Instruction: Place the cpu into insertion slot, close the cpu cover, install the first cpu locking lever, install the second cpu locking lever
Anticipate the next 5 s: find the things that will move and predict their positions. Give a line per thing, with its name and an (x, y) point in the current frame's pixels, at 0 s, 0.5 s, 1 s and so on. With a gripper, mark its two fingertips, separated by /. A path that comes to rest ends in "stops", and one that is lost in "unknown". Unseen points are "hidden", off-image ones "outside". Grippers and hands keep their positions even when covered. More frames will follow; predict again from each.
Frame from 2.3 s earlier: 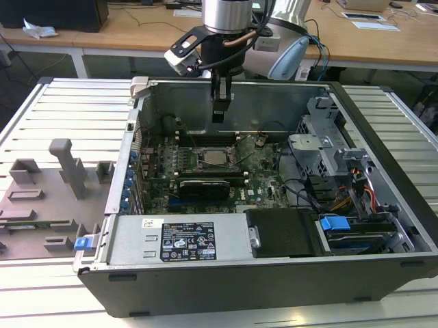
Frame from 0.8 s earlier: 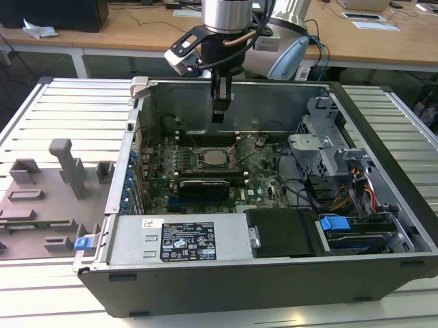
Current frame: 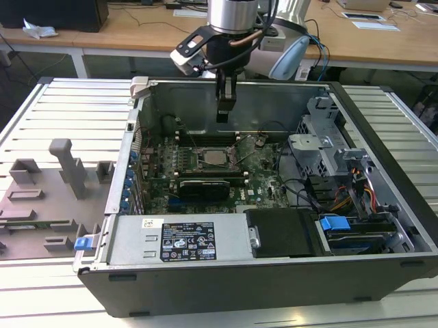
gripper: (222, 123)/(222, 123) (229, 123)/(229, 123) (237, 123)/(237, 123) (242, 123)/(242, 123) (248, 123)/(248, 123) (252, 123)/(252, 123) (256, 123)/(256, 123) (260, 123)/(260, 123) (264, 123)/(264, 123) (269, 123)/(269, 123) (273, 123)/(273, 123)

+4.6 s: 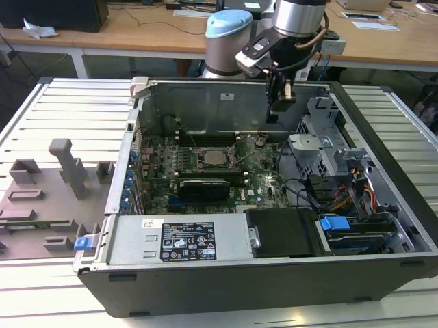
gripper: (270, 123)/(270, 123) (274, 123)/(274, 123) (277, 123)/(277, 123) (280, 123)/(280, 123) (281, 123)/(281, 123) (281, 124)/(281, 123) (281, 124)/(280, 124) (280, 125)/(280, 125) (280, 127)/(280, 127) (279, 129)/(279, 129) (278, 131)/(278, 131)

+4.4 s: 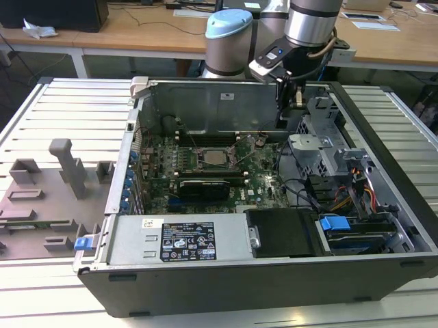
metal CPU socket cover: (244, 150) (244, 150) (244, 150) (244, 150) (244, 150) (244, 150) (243, 150) (243, 150) (239, 148) (235, 147) (233, 146)
gripper: (279, 129)/(279, 129) (279, 131)/(278, 130) (276, 133)/(276, 133) (274, 136)/(274, 136) (272, 139)/(272, 138) (270, 140)/(270, 140) (264, 144)/(264, 143) (258, 144)/(257, 144) (252, 144)/(252, 144) (248, 144)/(248, 144) (242, 145)/(242, 145)

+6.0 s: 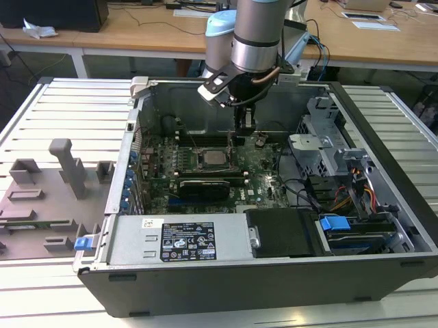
metal CPU socket cover: (229, 146) (215, 158) stops
gripper: (238, 145)/(238, 145) (237, 145)/(237, 145) (237, 145)/(237, 145) (236, 146)/(235, 146) (235, 147)/(235, 147) (234, 147)/(234, 147) (234, 149)/(234, 148) (234, 149)/(234, 149) (234, 150)/(234, 150) (233, 152)/(233, 152) (232, 155)/(232, 155)

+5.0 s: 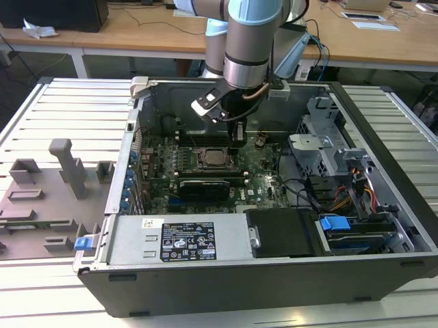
gripper: (232, 155)/(232, 155) (224, 155)/(224, 155) (213, 155)/(213, 155) (207, 157)/(207, 157) (207, 158)/(207, 158) (207, 154)/(207, 154) (213, 153)/(213, 153) (220, 153)/(220, 153) stops

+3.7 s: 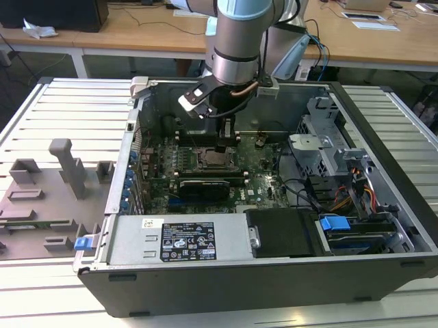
gripper: (220, 152)/(220, 152) (220, 152)/(220, 151) (220, 151)/(220, 151) (220, 149)/(220, 149) (220, 148)/(220, 148) (221, 146)/(221, 146) (221, 146)/(221, 146) (221, 145)/(221, 145) (221, 144)/(221, 144) stops

